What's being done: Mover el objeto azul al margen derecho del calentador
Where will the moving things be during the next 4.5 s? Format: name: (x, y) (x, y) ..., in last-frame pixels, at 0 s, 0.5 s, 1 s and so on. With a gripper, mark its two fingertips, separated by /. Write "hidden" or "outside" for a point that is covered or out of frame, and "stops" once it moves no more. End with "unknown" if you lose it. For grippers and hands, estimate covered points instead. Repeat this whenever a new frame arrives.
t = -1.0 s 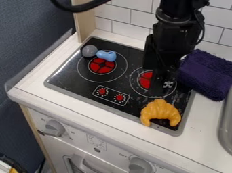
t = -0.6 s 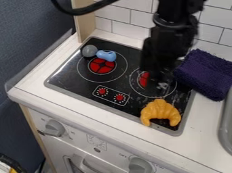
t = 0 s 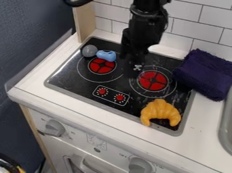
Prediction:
gray spoon with blue handle: (99, 53) (99, 53) (99, 53) (99, 53) (99, 54) (103, 55) (122, 51) (151, 85) (158, 95) (159, 98)
yellow toy croissant: (161, 112) (161, 112) (161, 112) (161, 112) (161, 112) (161, 112) (161, 112) (159, 113) (158, 115) (156, 117)
black robot gripper: (131, 77)/(123, 58) (125, 65)/(118, 49) (115, 62)/(112, 47) (114, 62)/(113, 49) (115, 60)/(114, 53) (120, 64)/(119, 56) (143, 60)/(141, 52) (170, 100)/(169, 89) (177, 113)/(176, 100) (179, 112)/(177, 93)

